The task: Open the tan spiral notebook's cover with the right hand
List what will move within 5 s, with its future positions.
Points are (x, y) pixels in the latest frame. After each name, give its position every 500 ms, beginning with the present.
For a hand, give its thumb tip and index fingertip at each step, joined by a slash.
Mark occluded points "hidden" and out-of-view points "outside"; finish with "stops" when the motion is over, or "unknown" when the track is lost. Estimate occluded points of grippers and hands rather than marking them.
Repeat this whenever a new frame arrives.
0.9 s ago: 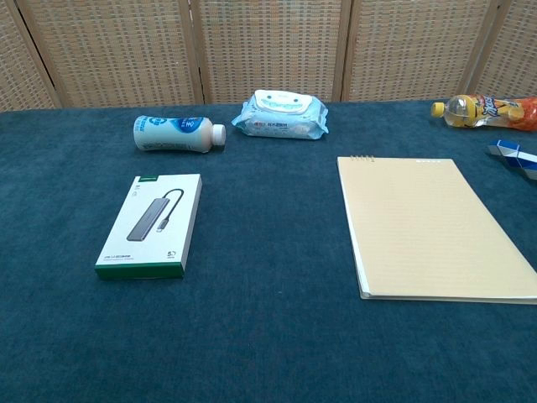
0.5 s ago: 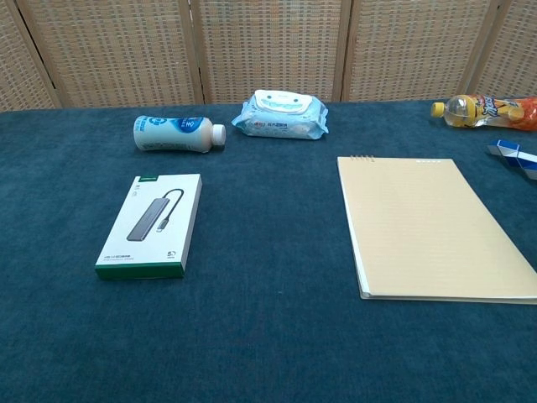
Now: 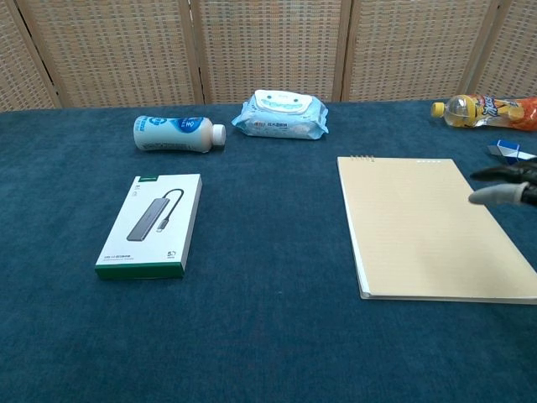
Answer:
tan spiral notebook: (430, 230) (430, 230) (430, 230) (430, 230) (430, 230) (420, 223) (406, 209) (393, 200) (388, 199) (391, 208) (415, 257)
right robot hand: (535, 273)/(471, 199) (527, 308)/(447, 233) (521, 311)/(445, 243) (517, 307)/(447, 245) (510, 303)/(446, 244) (496, 289)/(439, 232) (466, 246)/(421, 189) (438, 231)/(399, 186) (427, 225)/(404, 200) (427, 220)/(415, 205) (471, 240)/(456, 231)

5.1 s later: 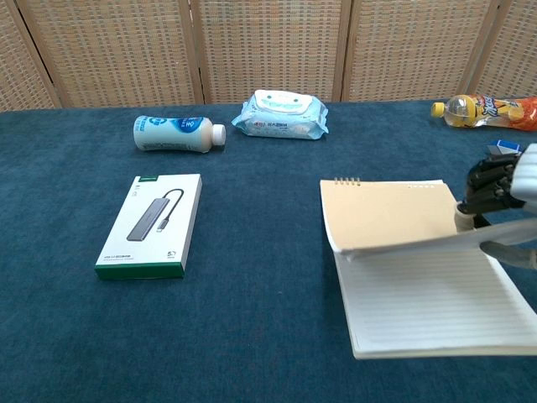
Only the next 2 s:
tan spiral notebook: (421, 269) (436, 323) (436, 332) (412, 278) (383, 258)
right robot hand: (482, 246)/(466, 237) (535, 357)/(535, 334) (535, 326)/(530, 313) (462, 175)/(452, 157) (405, 121)/(403, 107)

